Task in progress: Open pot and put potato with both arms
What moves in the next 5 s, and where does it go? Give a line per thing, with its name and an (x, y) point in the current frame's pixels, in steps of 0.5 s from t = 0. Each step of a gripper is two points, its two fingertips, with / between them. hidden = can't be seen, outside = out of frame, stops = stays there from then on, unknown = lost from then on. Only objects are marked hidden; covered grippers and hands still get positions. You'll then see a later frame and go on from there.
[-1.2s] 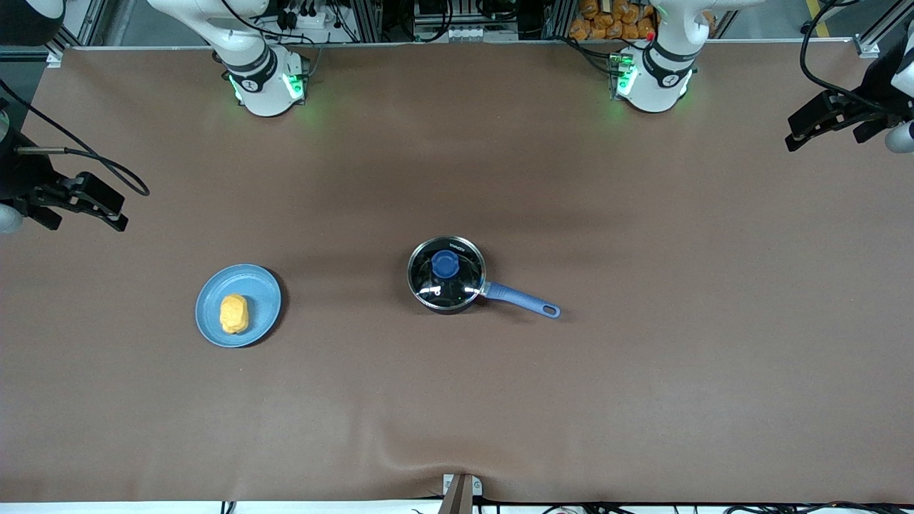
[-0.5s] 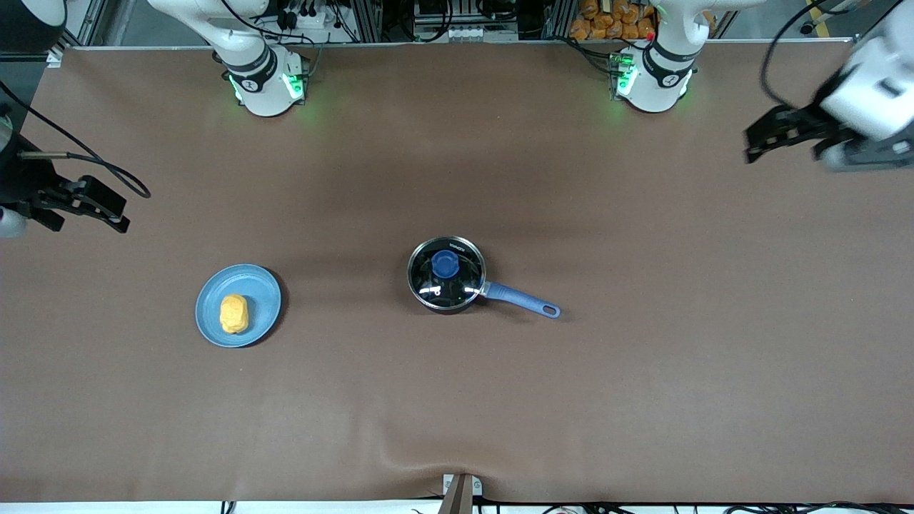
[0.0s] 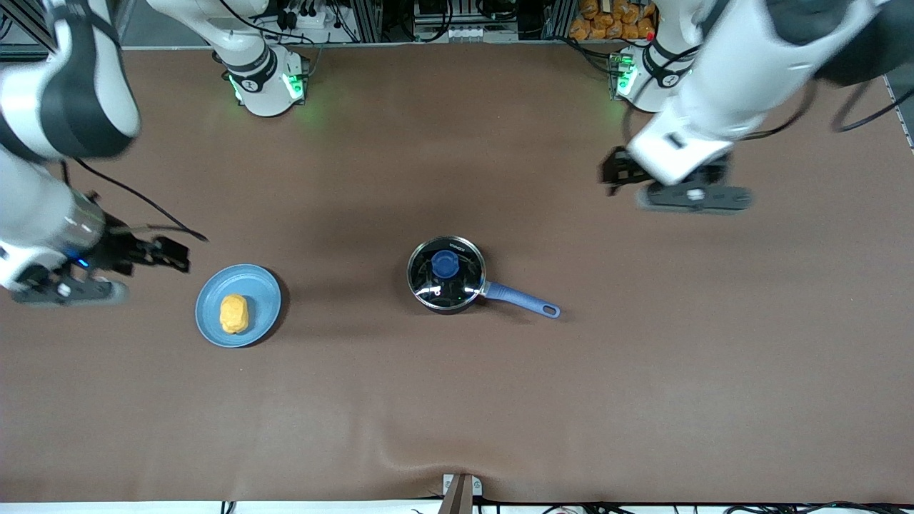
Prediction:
yellow potato: (234, 314) (234, 314) (234, 314) (234, 314) (234, 314) (234, 314) (250, 311) (277, 306) (347, 285) (426, 268) (449, 272)
glass lid with blue knob: (446, 273) (446, 273) (446, 273) (446, 273) (446, 273) (449, 273) (504, 270) (596, 264) (667, 268) (682, 276) (667, 277)
robot's left gripper: (612, 191)/(669, 195) (473, 237)/(520, 237) (428, 259)/(470, 252) (425, 270)/(465, 264) (429, 270)/(461, 266) (431, 269)/(457, 268) (469, 256)/(500, 255) (574, 254)/(607, 253) (673, 272)/(703, 269) (674, 277)/(699, 276) (658, 277)/(682, 278)
robot's right gripper: (133, 270)/(185, 267) (183, 315)/(227, 307) (189, 326)/(230, 318) (197, 330)/(236, 322) (211, 323)/(247, 315) (218, 317)/(252, 309) (224, 320)/(246, 314) (244, 319)/(267, 313) (344, 279)/(370, 279) (422, 270)/(447, 269) (437, 275)/(460, 274)

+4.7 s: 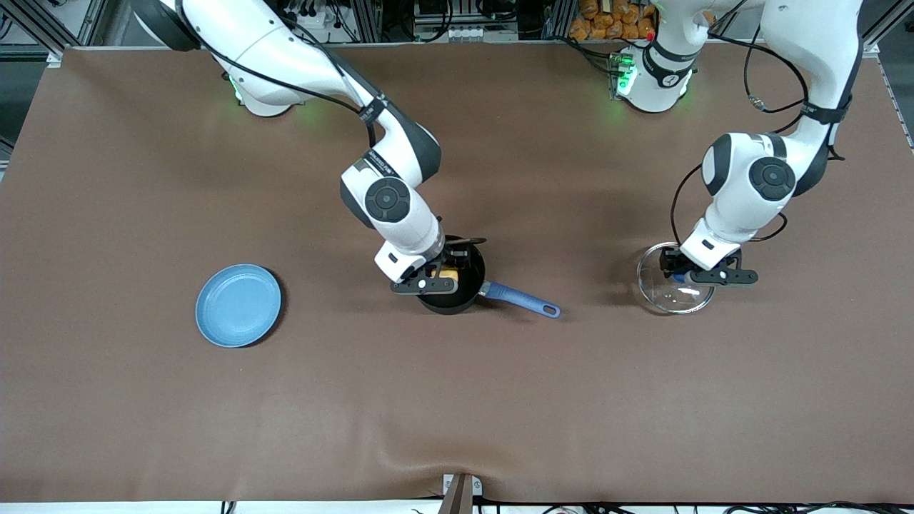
glass lid with blue knob: (676, 277) (661, 278) (646, 278) stops
robot's left gripper: (667, 276)/(692, 276) (650, 277)/(674, 278) (632, 278)/(670, 279) (680, 251)/(728, 248) (735, 213)/(792, 209) (744, 180)/(804, 176) (746, 170)/(807, 166) (741, 147)/(804, 144) (749, 151)/(812, 146) (779, 165)/(843, 158) (773, 156)/(835, 151)
robot's right gripper: (433, 270)/(457, 269) (437, 278)/(460, 277) (436, 280)/(459, 280) (430, 283)/(467, 283) (393, 278)/(435, 279) (255, 270)/(304, 275) (127, 255)/(182, 255) (50, 224)/(110, 222) (17, 192)/(80, 190) (27, 190)/(88, 188) (25, 188)/(87, 186)

